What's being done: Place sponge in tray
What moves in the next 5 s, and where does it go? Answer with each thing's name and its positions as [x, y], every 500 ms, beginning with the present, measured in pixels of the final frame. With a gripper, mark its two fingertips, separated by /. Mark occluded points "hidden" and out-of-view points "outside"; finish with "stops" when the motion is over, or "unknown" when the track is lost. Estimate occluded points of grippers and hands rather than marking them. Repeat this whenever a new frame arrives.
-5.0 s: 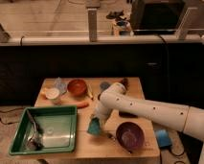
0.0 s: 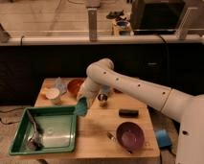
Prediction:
blue and green sponge: [81, 107] [80, 109] [79, 110] [78, 112] [77, 114] [76, 116] [75, 117] [74, 119] [73, 121] [72, 122] [71, 124]
robot's right gripper: [81, 103]/[80, 102] [78, 105]/[77, 104] [76, 108]/[75, 107] [75, 110]/[74, 110] [74, 113]/[72, 113] [72, 116]/[71, 115] [71, 118]/[69, 118] [70, 121]/[67, 120] [74, 124]/[62, 120] [75, 124]/[61, 119] [77, 123]/[60, 118]

